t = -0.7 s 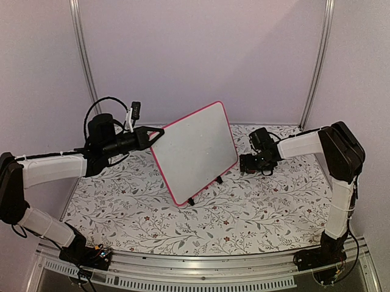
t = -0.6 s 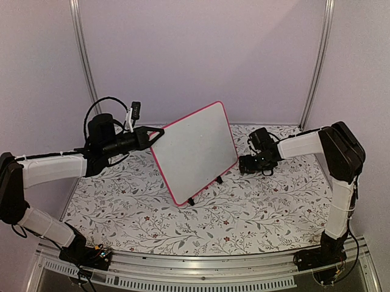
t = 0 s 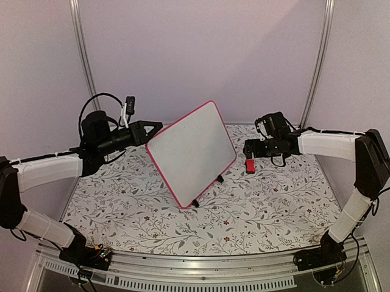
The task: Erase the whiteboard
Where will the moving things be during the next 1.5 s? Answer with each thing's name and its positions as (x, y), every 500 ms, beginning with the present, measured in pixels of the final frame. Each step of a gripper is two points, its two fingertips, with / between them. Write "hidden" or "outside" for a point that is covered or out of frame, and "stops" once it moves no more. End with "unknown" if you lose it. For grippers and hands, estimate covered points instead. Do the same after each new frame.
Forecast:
robot's left gripper: (157, 126)/(161, 125) (142, 116)/(154, 114) (111, 108)/(129, 103) (103, 136)/(124, 136)
robot's right gripper: (244, 151)/(264, 150) (248, 147)/(268, 146) (267, 134)/(289, 134) (296, 128)/(320, 130)

